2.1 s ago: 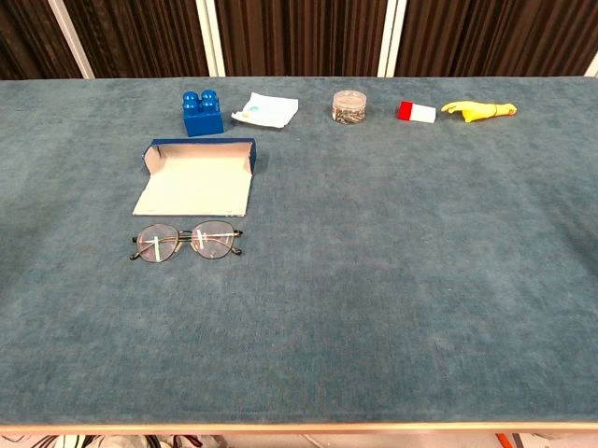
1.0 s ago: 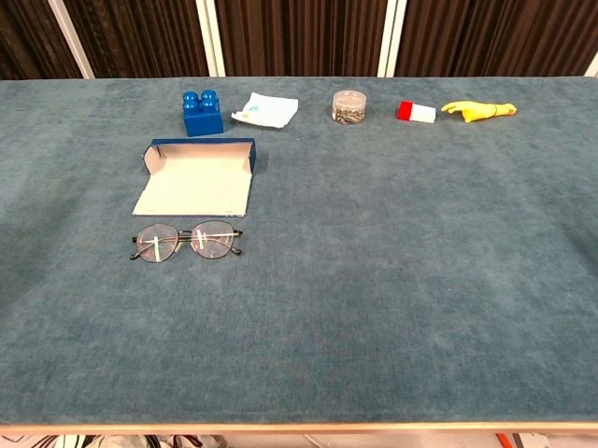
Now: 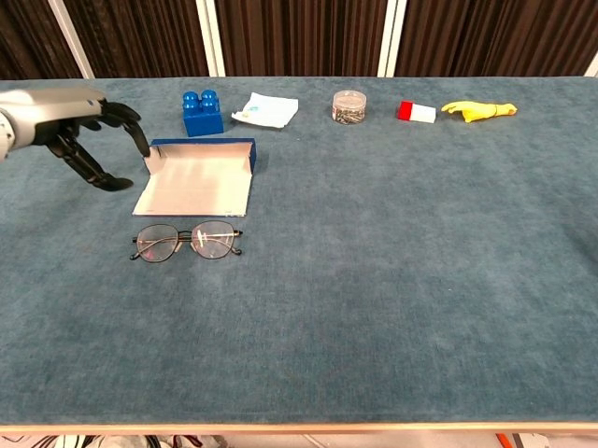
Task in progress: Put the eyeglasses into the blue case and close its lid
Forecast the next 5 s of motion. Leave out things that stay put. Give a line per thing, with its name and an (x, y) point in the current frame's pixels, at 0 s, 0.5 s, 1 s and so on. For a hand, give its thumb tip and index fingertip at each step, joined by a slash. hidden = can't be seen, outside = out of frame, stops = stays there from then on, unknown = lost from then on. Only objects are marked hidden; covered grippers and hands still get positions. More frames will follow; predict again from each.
thin-framed eyeglasses: (186, 242) (186, 242) (186, 242) (186, 242) (184, 239) (185, 225) (190, 181) (190, 165) (190, 166) (191, 170) (192, 171)
five-fingered robot hand: (131, 183)/(148, 155) (166, 222)/(180, 198) (178, 241)/(188, 223) (180, 240)/(184, 231) (183, 237)/(183, 231) (182, 220)/(185, 215) (184, 179)/(187, 174) (186, 165)/(187, 159) (187, 165)/(188, 158) (200, 170)/(203, 156) (184, 157)/(197, 122)

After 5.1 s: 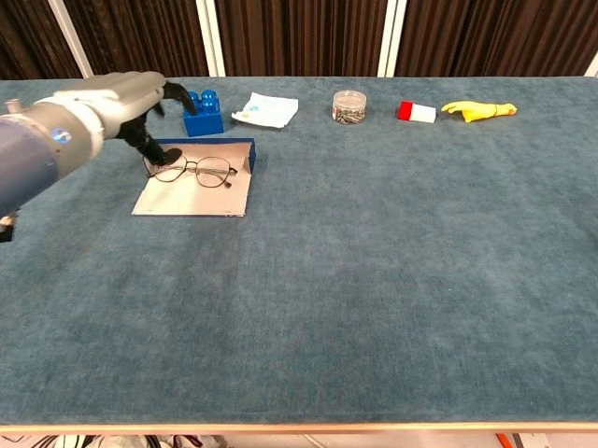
thin-framed eyeglasses: (192, 171) (192, 171) (192, 171) (192, 170) (195, 165) (199, 159) (204, 158) (209, 159) stops
five-fingered robot hand: (179, 153)/(194, 113) (152, 199)/(172, 148) (164, 213)/(182, 162) (174, 216)/(191, 166) (182, 211)/(197, 162) (188, 202)/(201, 157) (193, 199)/(207, 158) (189, 206)/(208, 155) (173, 213)/(199, 148) (174, 228)/(200, 164) (183, 216)/(206, 169)

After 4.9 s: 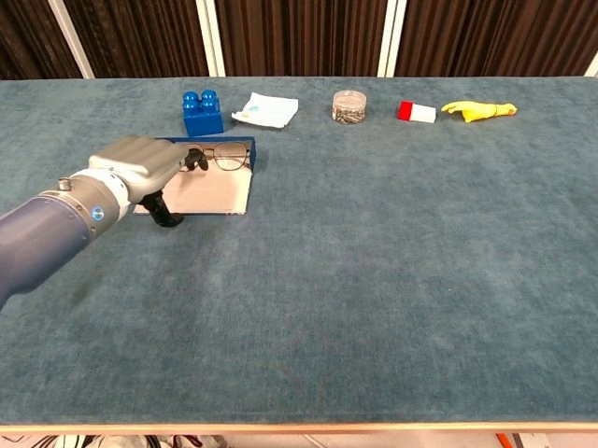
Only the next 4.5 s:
thin-framed eyeglasses: (209, 157) (212, 148) (213, 145) (213, 145) (208, 154) (201, 166) hidden hidden hidden hidden
blue eyeglasses case: (196, 175) (200, 163) (203, 152) (203, 151) (198, 159) (192, 167) stops
five-fingered robot hand: (181, 219)/(206, 169) (188, 201)/(206, 172) (190, 167)/(199, 146) (186, 172)/(190, 159) (171, 175)/(175, 162) (158, 166)/(163, 149) (165, 151)/(170, 134) (174, 150)/(181, 131) (180, 146)/(193, 109) (189, 137)/(205, 77)

